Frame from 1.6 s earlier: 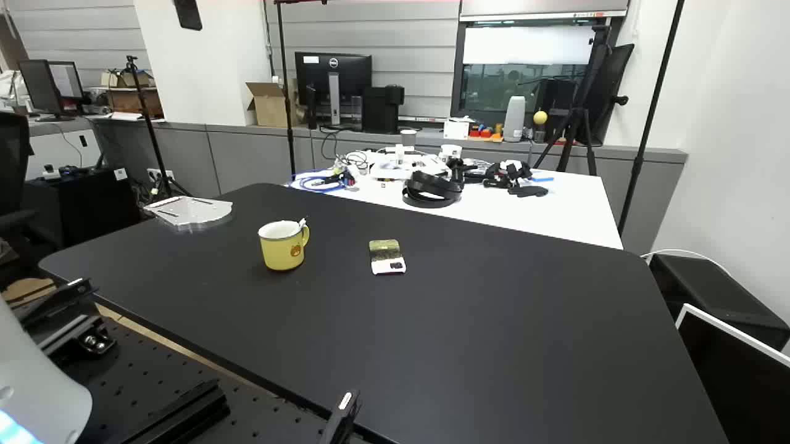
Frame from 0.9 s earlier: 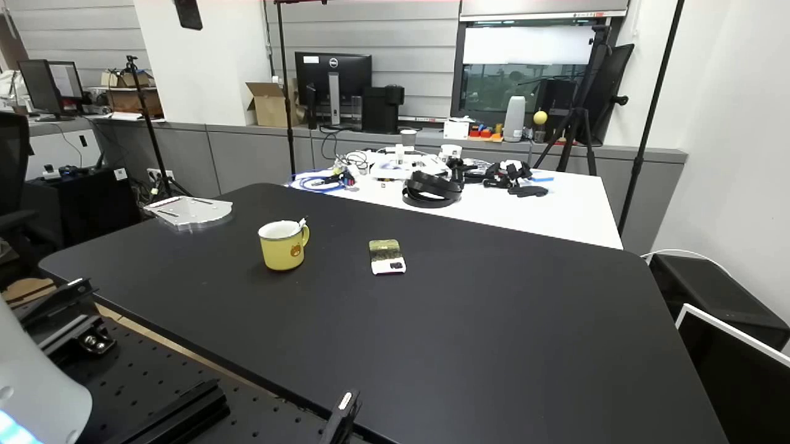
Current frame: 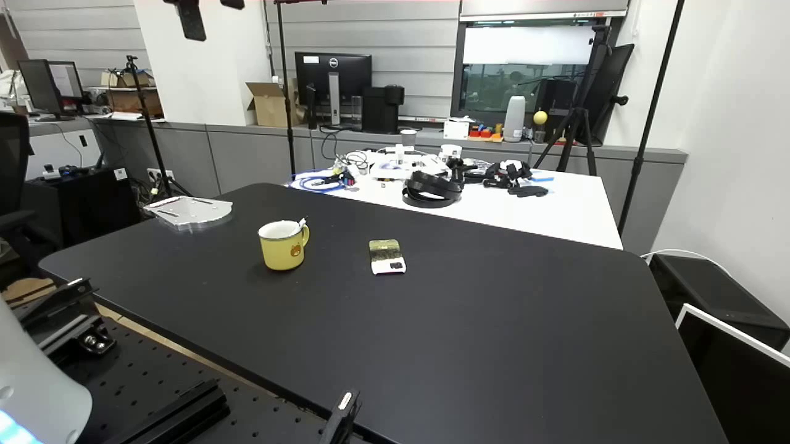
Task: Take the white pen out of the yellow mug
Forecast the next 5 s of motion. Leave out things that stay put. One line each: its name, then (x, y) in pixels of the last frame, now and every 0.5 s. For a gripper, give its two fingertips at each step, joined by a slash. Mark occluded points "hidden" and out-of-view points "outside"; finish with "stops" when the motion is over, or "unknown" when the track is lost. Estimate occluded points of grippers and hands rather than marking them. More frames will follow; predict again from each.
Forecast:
gripper: (235, 6)/(199, 35) (278, 76)/(255, 89) (300, 136)/(294, 137) (307, 192)/(312, 184) (299, 216)/(311, 203) (308, 221)/(319, 206) (313, 221)/(322, 206) (308, 227)/(318, 212) (304, 223)/(314, 208) (302, 226)/(311, 212) (296, 230)/(304, 217)

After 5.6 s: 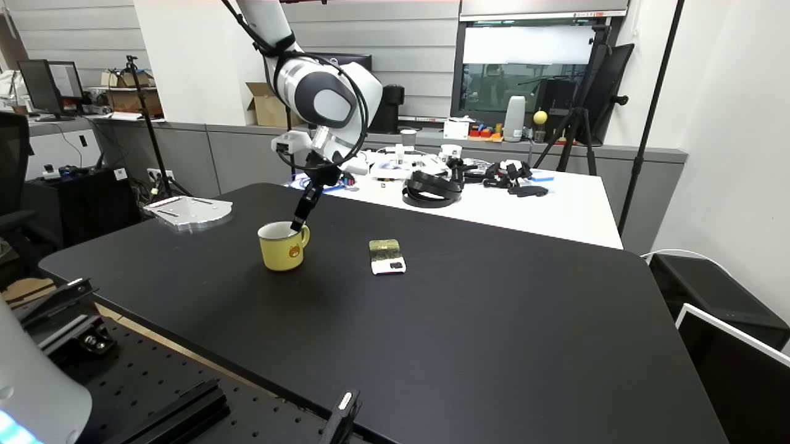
white pen with black grip: (289, 241) (288, 242) (289, 239) (299, 219) (318, 201) (353, 206) (384, 234) (387, 266) (390, 299) (392, 322) (391, 327)
gripper: (297, 229)/(300, 223) (301, 230)/(303, 226) (302, 228)/(304, 226) (314, 205)/(315, 202) (335, 182)/(335, 180) (372, 186)/(373, 184) (412, 217)/(413, 215) (427, 258)/(429, 255) (426, 292)/(427, 289) (422, 316)/(423, 313) (415, 326)/(418, 318)

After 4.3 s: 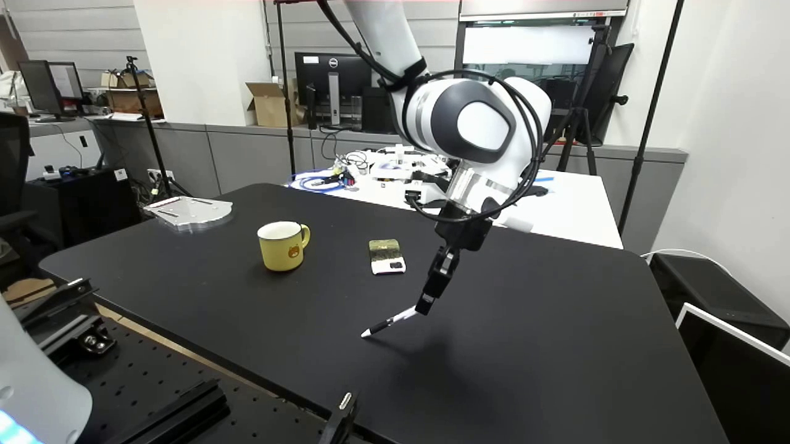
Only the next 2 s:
gripper: (423, 310)/(424, 306) (417, 326)/(419, 321) (418, 312)/(420, 298) (437, 260)/(434, 247) (431, 234)/(428, 222)

